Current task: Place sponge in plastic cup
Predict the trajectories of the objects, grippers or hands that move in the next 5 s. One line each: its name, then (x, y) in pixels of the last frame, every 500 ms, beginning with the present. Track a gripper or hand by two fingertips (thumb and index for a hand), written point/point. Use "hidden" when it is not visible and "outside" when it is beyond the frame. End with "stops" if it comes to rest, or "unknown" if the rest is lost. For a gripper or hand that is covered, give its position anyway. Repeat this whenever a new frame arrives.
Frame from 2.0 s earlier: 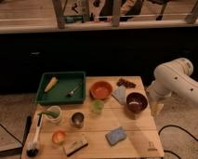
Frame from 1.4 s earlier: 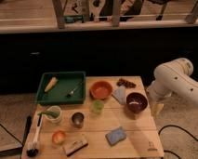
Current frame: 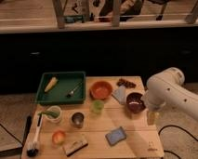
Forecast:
human hand: (108, 18)/(107, 21) outside (108, 19)/(107, 22) (115, 16)/(115, 19) (122, 13)/(124, 15) (124, 13)/(126, 15) (126, 13)/(128, 15) (127, 14)/(129, 15) stops
robot's right gripper: (151, 124)/(144, 101) (147, 131)/(138, 107) (144, 136)/(134, 112) (141, 140)/(131, 116) (138, 143)/(128, 119) (136, 145)/(125, 122) (133, 148)/(123, 124) (132, 149)/(121, 126) (131, 149)/(120, 127) stops

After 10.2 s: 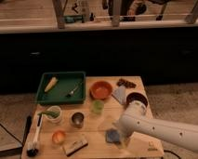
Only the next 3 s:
blue sponge: (115, 136) (116, 135) (117, 133) (118, 132) (119, 130) (120, 129) (121, 127)
human hand: (128, 14)/(130, 16) (121, 13)/(122, 15) (114, 12)/(115, 15) (106, 12)/(107, 14) (99, 11)/(99, 14) (92, 11)/(92, 13) (85, 10)/(84, 13)
robot's right gripper: (124, 147)/(114, 125) (118, 145)/(113, 125) (118, 139)/(117, 132) (120, 135)/(120, 133) (124, 130)/(124, 129) (125, 127)/(124, 126) (125, 126)/(124, 124)

